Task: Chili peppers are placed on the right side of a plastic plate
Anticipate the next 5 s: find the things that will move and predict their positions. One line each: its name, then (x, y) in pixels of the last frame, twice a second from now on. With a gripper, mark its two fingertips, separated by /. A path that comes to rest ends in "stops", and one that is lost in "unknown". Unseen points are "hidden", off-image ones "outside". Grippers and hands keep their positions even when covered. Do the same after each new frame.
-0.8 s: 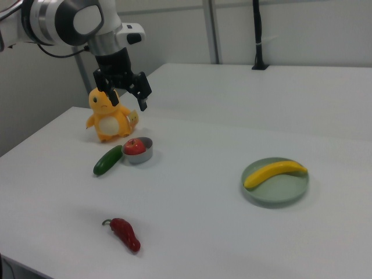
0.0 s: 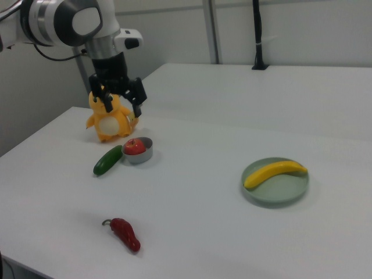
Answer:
red chili pepper: (124, 234) (124, 234) (124, 234) (124, 234) (124, 234) (124, 234) (124, 235) (136, 220) (159, 192) (183, 164) (230, 154)
gripper: (137, 117)/(111, 112) (103, 153)/(74, 149) (113, 186)/(81, 187) (131, 198)/(99, 207) (139, 217)/(110, 230) (139, 224)/(112, 236) (135, 233)/(120, 241) (133, 234)/(123, 238) (147, 203)/(137, 206) (180, 164)/(169, 165) (239, 157)/(229, 157)

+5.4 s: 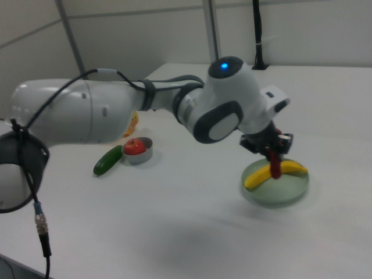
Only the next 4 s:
red chili pepper: (276, 153) (314, 165) (323, 173) (327, 181) (330, 186) stops
gripper: (282, 158)/(272, 158) (325, 171)/(314, 171) (332, 182)/(321, 183) (342, 177)/(313, 179) (340, 155)/(309, 157) (299, 126)/(270, 123) (238, 111)/(213, 98) (164, 103)/(142, 89) (133, 116)/(111, 108)

